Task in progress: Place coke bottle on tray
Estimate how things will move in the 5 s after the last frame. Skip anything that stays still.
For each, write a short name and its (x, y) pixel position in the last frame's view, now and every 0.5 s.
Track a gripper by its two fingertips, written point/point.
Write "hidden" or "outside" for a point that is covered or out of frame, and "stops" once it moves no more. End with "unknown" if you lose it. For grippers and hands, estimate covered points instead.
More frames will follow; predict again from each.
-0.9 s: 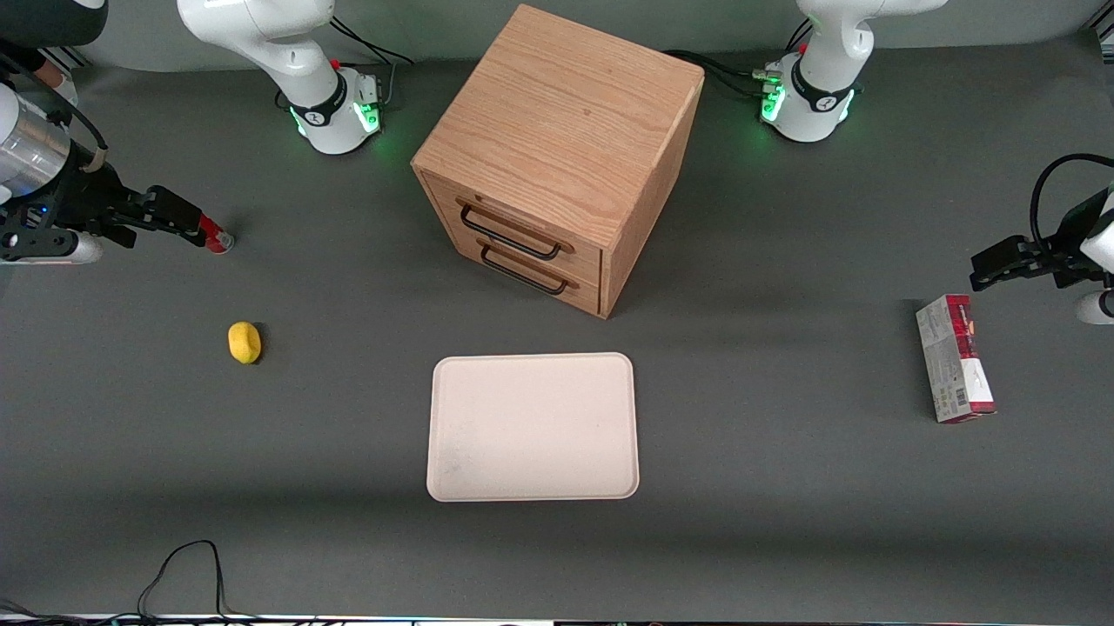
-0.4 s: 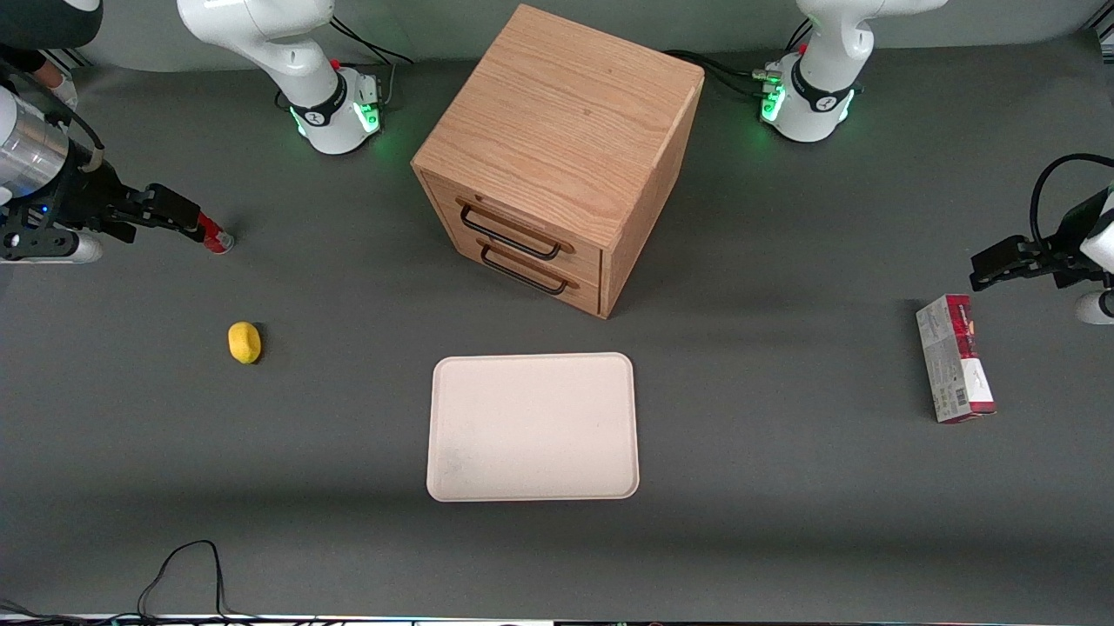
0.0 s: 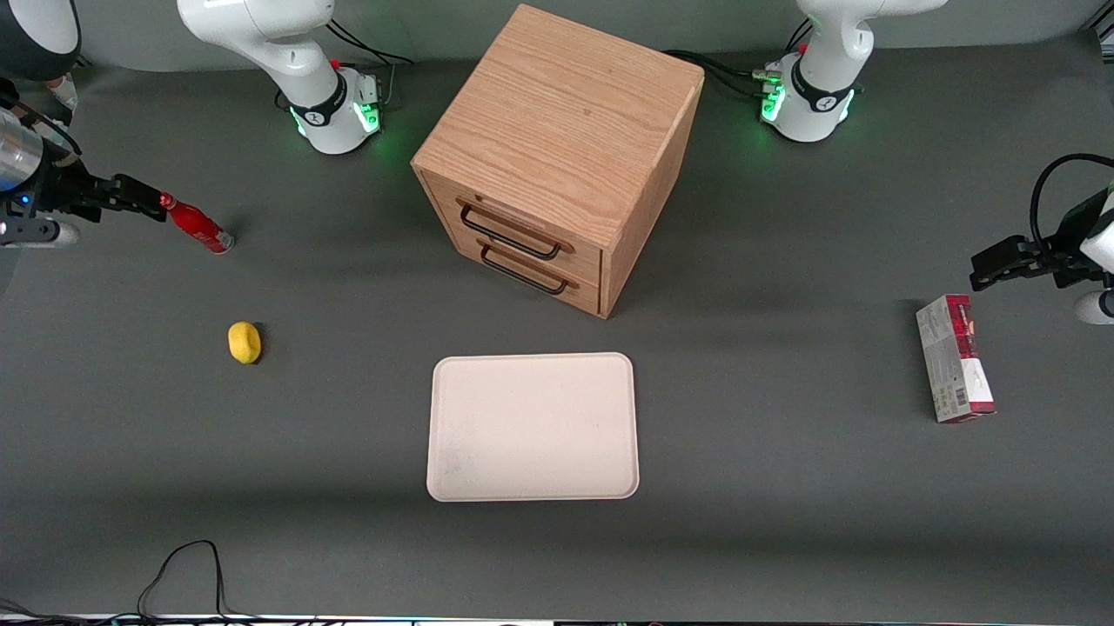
red coke bottle: (198, 226) (198, 226) (198, 226) (198, 226) (198, 226) (197, 229) (193, 240) (200, 277) (278, 330) (387, 406) (429, 445)
gripper: (103, 217)/(163, 217) (110, 196)/(159, 192) (143, 201)/(186, 196) (152, 205)/(192, 200) (166, 208)/(186, 205) (167, 208)/(182, 206) (156, 219)/(173, 216) (154, 254)/(175, 250) (230, 311)/(254, 303) (357, 399)/(377, 389) (409, 443)/(426, 433)

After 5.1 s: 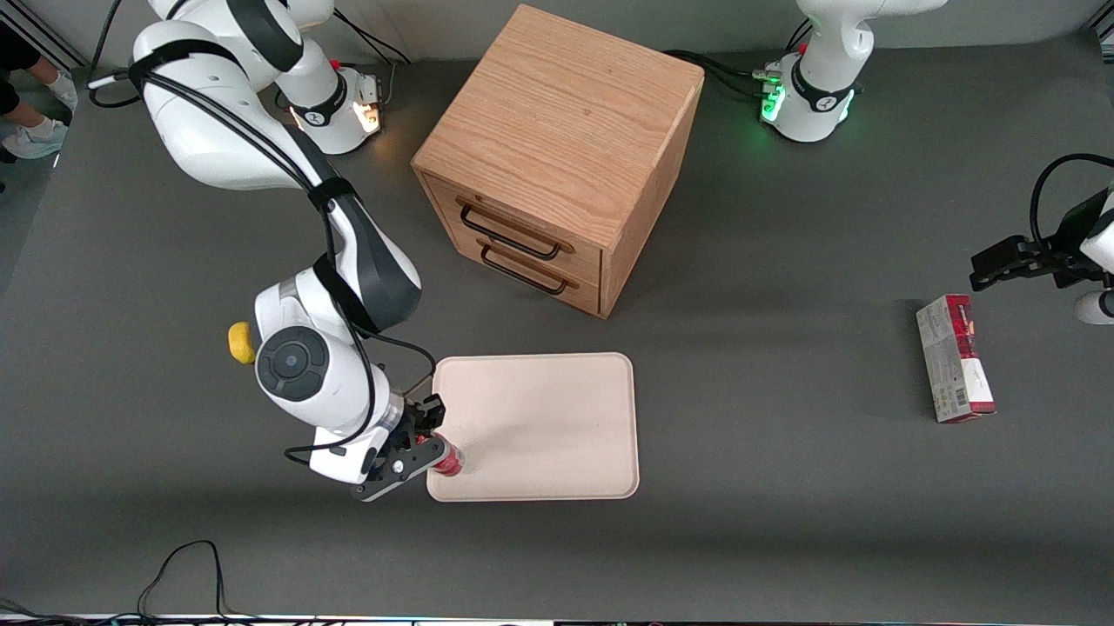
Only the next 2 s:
gripper: (412, 445)/(429, 435) (420, 452)/(436, 443) (409, 463)/(449, 442) (362, 452)/(416, 432) (199, 343)/(256, 338)

